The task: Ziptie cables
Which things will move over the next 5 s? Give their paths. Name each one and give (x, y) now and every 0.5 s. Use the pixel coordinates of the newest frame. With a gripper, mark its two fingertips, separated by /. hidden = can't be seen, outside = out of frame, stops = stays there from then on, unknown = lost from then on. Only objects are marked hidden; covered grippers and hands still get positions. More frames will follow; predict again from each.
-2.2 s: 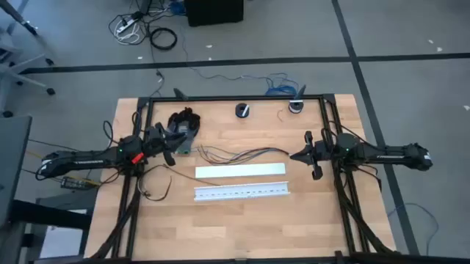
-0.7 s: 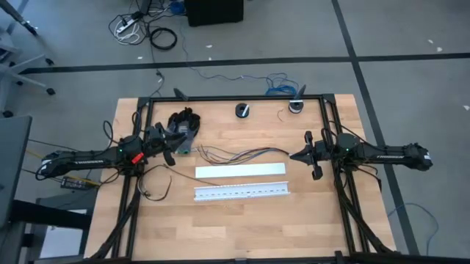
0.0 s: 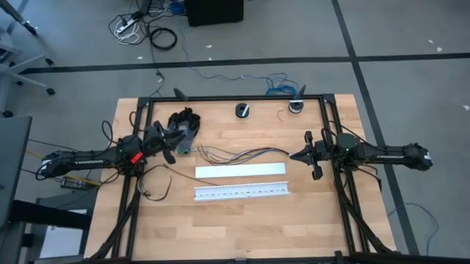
robot's left gripper: (185, 132)/(186, 135) (184, 130)/(185, 133) (174, 118)/(175, 121) (176, 106)/(178, 109) (195, 119)/(197, 122) (208, 145)/(208, 149) stops
robot's right gripper: (290, 157)/(290, 157) (291, 156)/(290, 155) (298, 139)/(298, 139) (293, 123)/(293, 123) (272, 133)/(272, 133) (268, 164)/(268, 160) (267, 182)/(264, 171) (264, 186)/(263, 177) (267, 186)/(265, 178) (268, 185)/(267, 180) (266, 184)/(266, 184)

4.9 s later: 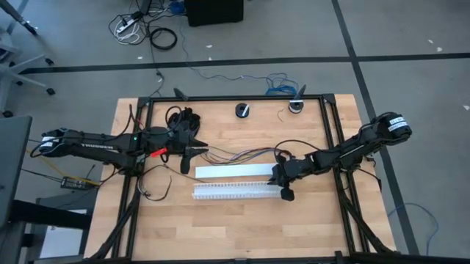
white slotted cable duct: (240, 191) (240, 172) (243, 128) (246, 124) stops
robot's right gripper: (267, 184)/(267, 183) (268, 161)/(268, 161) (268, 127)/(268, 127) (269, 121)/(269, 121) (269, 122)/(269, 121) (270, 121)/(271, 116) (264, 134)/(264, 126) (272, 148)/(273, 141) (281, 153)/(283, 146) (285, 153)/(285, 153) (271, 156)/(271, 156)

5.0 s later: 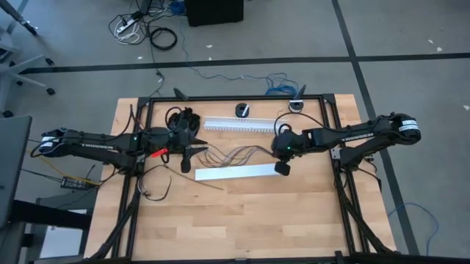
bundle of coloured wires: (236, 156) (217, 164) (200, 173) (203, 210) (178, 197) (197, 201) (215, 204) (228, 208) (220, 212) stops
black zip tie: (192, 180) (192, 181) (192, 182) (187, 193) (188, 193) (193, 193) (199, 193) (203, 193) stops
robot's left gripper: (208, 144)/(208, 147) (203, 137)/(204, 141) (195, 137)/(196, 141) (195, 142)/(195, 146) (195, 143)/(195, 147) (195, 144)/(195, 148) (195, 145)/(195, 150) (195, 145)/(195, 149) (190, 154)/(190, 158) (189, 173)/(189, 177) (184, 179)/(184, 183)
robot's right gripper: (271, 156)/(271, 156) (243, 166)/(243, 166) (210, 177)/(210, 177) (215, 199)/(215, 199) (192, 192)/(192, 192) (238, 201)/(238, 201) (268, 200)/(268, 200) (268, 207)/(268, 207) (258, 207)/(258, 207) stops

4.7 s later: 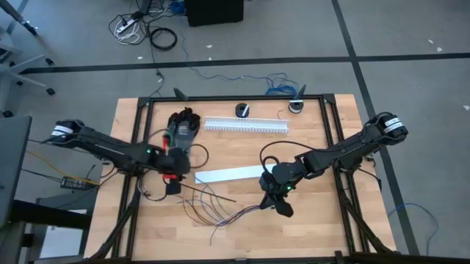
bundle of coloured wires: (221, 212) (222, 212) (223, 213) (223, 213) (224, 212) (225, 212) (228, 215) (233, 214) (235, 209) stops
black zip tie: (203, 191) (203, 191) (203, 191) (204, 191) (205, 190) (214, 183) (234, 178) (247, 191) (256, 201) (261, 205) (259, 206)
robot's left gripper: (186, 174)/(186, 178) (182, 177)/(181, 184) (177, 176)/(176, 185) (179, 179)/(178, 186) (178, 185)/(178, 185) (190, 172)/(190, 172) (210, 156)/(210, 156) (225, 167)/(225, 167) (242, 176)/(242, 176) (246, 179)/(246, 179) (246, 180)/(246, 180)
robot's right gripper: (261, 208)/(261, 208) (262, 208)/(262, 208) (264, 209)/(264, 209) (264, 209)/(264, 209) (264, 206)/(264, 206) (266, 206)/(266, 206) (264, 213)/(264, 213) (267, 203)/(267, 203) (274, 190)/(274, 190) (276, 186)/(276, 186) (272, 191)/(272, 191)

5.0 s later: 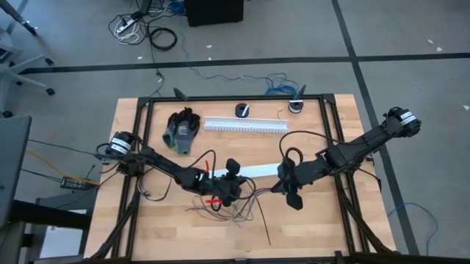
bundle of coloured wires: (236, 208) (238, 215) (236, 216) (235, 213) (234, 210) (233, 207) (232, 206) (233, 212) (234, 220) (234, 217) (235, 215)
black zip tie: (259, 206) (258, 191) (253, 195) (248, 186) (243, 177) (236, 171) (225, 171) (221, 173) (227, 184) (233, 188) (239, 191)
robot's left gripper: (246, 180)/(246, 180) (236, 174)/(236, 174) (226, 175)/(226, 175) (218, 158)/(218, 158) (217, 152)/(217, 152) (220, 164)/(220, 164) (208, 191)/(208, 191) (197, 186)/(197, 186) (203, 195)/(203, 195) (206, 196)/(206, 196) (213, 186)/(213, 186)
robot's right gripper: (272, 191)/(272, 191) (275, 204)/(275, 204) (272, 206)/(272, 206) (271, 206)/(271, 206) (272, 195)/(272, 195) (266, 184)/(266, 184) (263, 182)/(263, 182) (272, 202)/(272, 202) (268, 213)/(268, 213) (265, 200)/(265, 200) (265, 203)/(265, 203)

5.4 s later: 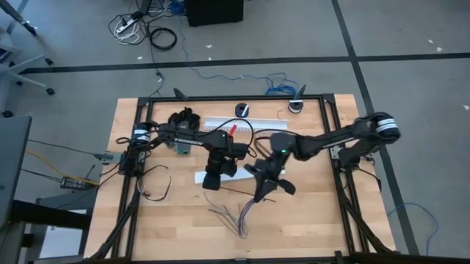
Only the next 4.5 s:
bundle of coloured wires: (236, 217) (235, 217) (235, 217) (235, 210) (236, 209) (237, 206) stops
black zip tie: (243, 193) (238, 194) (235, 197) (236, 200) (235, 200) (233, 199) (235, 204) (233, 206) stops
robot's left gripper: (211, 186)/(211, 186) (207, 186)/(207, 186) (202, 187)/(202, 187) (204, 190)/(204, 190) (203, 189)/(203, 189) (202, 191)/(202, 191) (205, 192)/(204, 194) (207, 185)/(205, 190) (205, 183)/(205, 187) (194, 192)/(194, 197)
robot's right gripper: (255, 200)/(255, 200) (252, 199)/(252, 199) (250, 195)/(250, 195) (248, 182)/(248, 182) (250, 179)/(250, 179) (252, 174)/(252, 174) stops

